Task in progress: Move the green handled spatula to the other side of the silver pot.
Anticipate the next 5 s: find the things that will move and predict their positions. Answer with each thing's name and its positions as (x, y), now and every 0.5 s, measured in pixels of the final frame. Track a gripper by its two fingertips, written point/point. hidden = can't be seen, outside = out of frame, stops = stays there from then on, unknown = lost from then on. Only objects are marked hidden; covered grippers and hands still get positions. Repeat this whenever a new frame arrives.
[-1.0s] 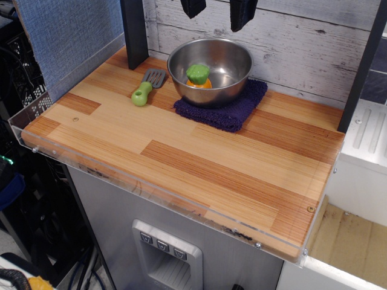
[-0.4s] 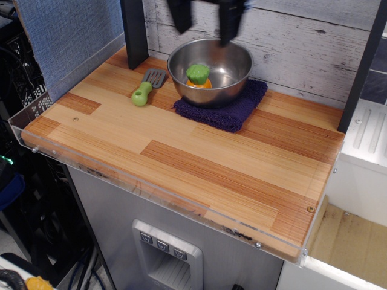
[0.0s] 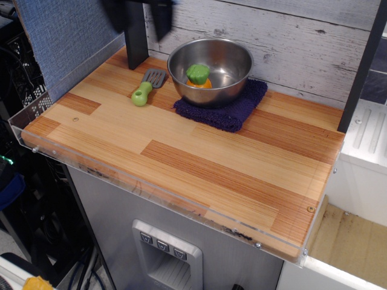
green handled spatula: (148, 86) (148, 86) (148, 86) (139, 81) (124, 71) (109, 61) (121, 43) (174, 13) (275, 51) (306, 112) (287, 137)
black robot gripper: (119, 31)/(160, 40) (120, 52)/(157, 62) (121, 72)/(154, 83) (114, 78)/(143, 87) (102, 73)/(127, 80) (89, 69)/(111, 73) (103, 56)/(124, 59) (156, 32)/(179, 35) (255, 67)/(281, 72) (286, 128)/(313, 135) (268, 153)/(292, 160)

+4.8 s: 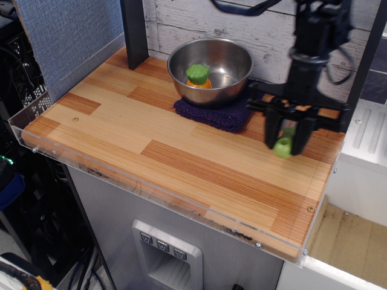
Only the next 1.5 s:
green handled spatula: (290, 130) (284, 146) (283, 149) (283, 149)
black robot gripper: (270, 147)/(296, 154) (264, 162)/(288, 168) (262, 129)/(305, 141) (238, 72)/(294, 85)

